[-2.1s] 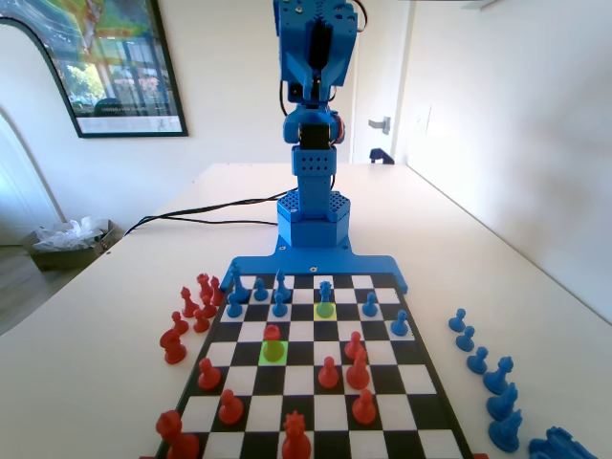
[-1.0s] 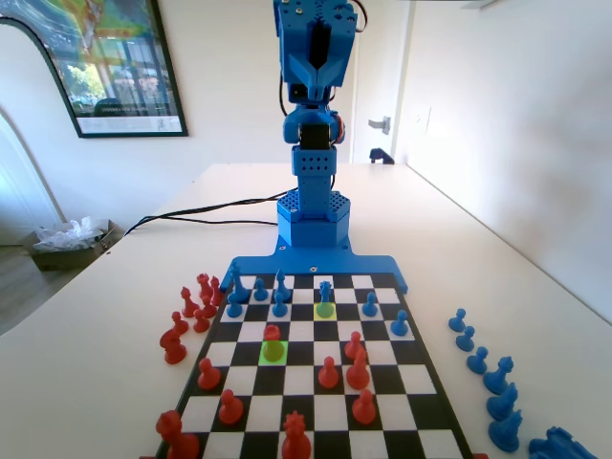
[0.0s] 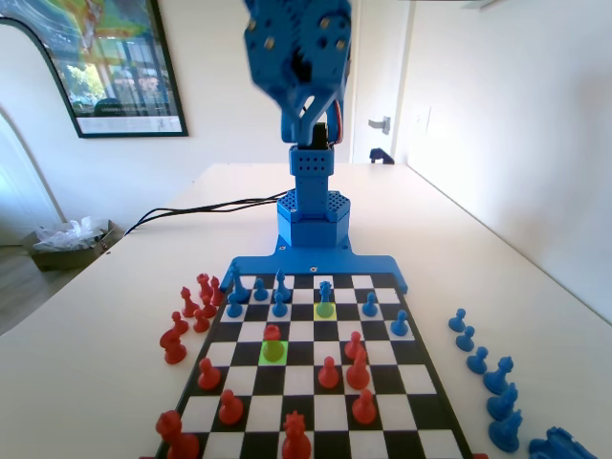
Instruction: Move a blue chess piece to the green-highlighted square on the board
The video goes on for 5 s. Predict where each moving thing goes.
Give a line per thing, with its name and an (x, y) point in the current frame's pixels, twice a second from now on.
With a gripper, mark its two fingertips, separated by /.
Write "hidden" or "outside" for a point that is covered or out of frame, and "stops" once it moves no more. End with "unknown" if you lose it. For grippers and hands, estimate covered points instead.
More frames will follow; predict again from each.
red rook: (274, 344) (274, 344) (274, 344) (274, 344) (274, 344) (274, 344) (274, 344) (274, 344) (274, 340) (265, 320) (215, 274)
gripper: (294, 185)/(294, 185) (267, 251)/(267, 251) (246, 304)/(248, 305) (255, 331)/(275, 331) (274, 344)/(293, 344) (273, 350)/(291, 351) (269, 357)/(286, 357) (271, 360)/(288, 361) (270, 363)/(277, 363) (267, 333)/(273, 333) (213, 268)/(218, 269)

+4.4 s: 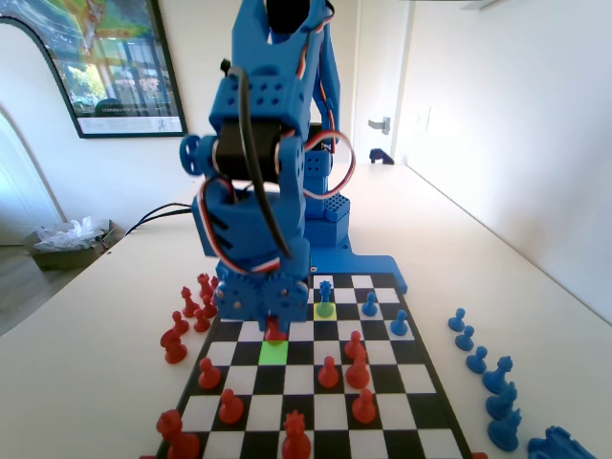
red rook: (274, 329) (225, 284) (176, 238) (174, 255) (172, 272) (187, 286) (182, 292) stops
gripper: (271, 343)/(277, 343) (226, 276)/(233, 277) (177, 254)/(182, 255) (169, 267)/(173, 268) (168, 291)/(171, 292) (183, 301)/(187, 303) (180, 306)/(184, 307) (177, 310)/(186, 313) (186, 291)/(195, 293) (175, 259)/(178, 260) (214, 268)/(216, 268)

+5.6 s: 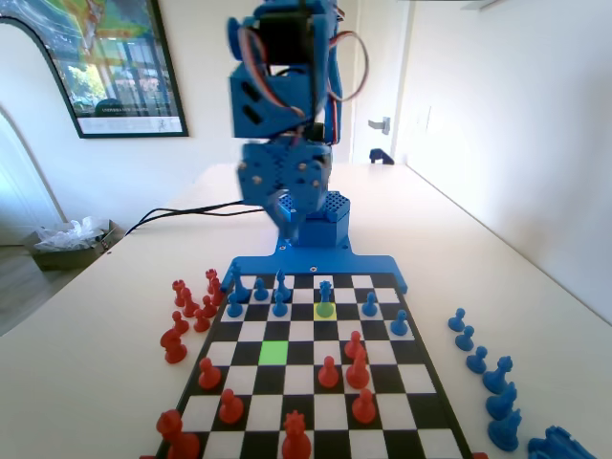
blue chess piece: (325, 300) (325, 300) (325, 300) (325, 300) (325, 300) (325, 300) (325, 300) (324, 301) (323, 301) (309, 299) (286, 309)
gripper: (288, 268)/(291, 268) (303, 282)/(311, 283) (314, 293)/(326, 293) (316, 299)/(328, 299) (318, 302)/(329, 302) (318, 307)/(330, 307) (318, 312)/(329, 312) (318, 319)/(330, 319) (318, 322)/(324, 322) (309, 305)/(314, 305) (273, 322)/(279, 323)

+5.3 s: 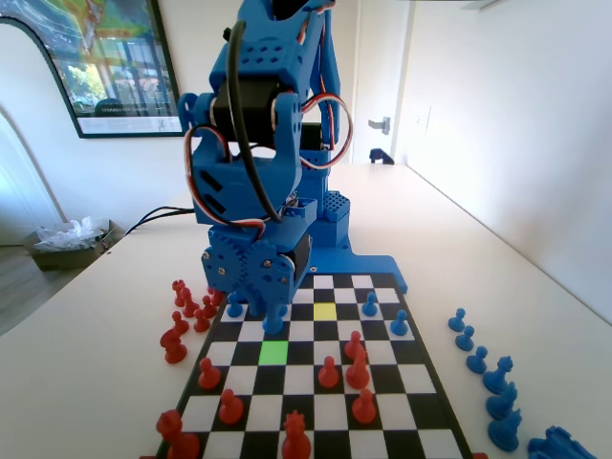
blue chess piece: (272, 316) (271, 327) (271, 339) stops
gripper: (263, 336)/(269, 337) (269, 354)/(274, 355) (264, 366)/(269, 367) (259, 370)/(281, 375) (265, 361)/(292, 367) (266, 315)/(270, 316) (291, 216)/(292, 216) (307, 145)/(307, 145) (308, 146)/(308, 146) (305, 137)/(305, 137) (304, 116)/(304, 116)

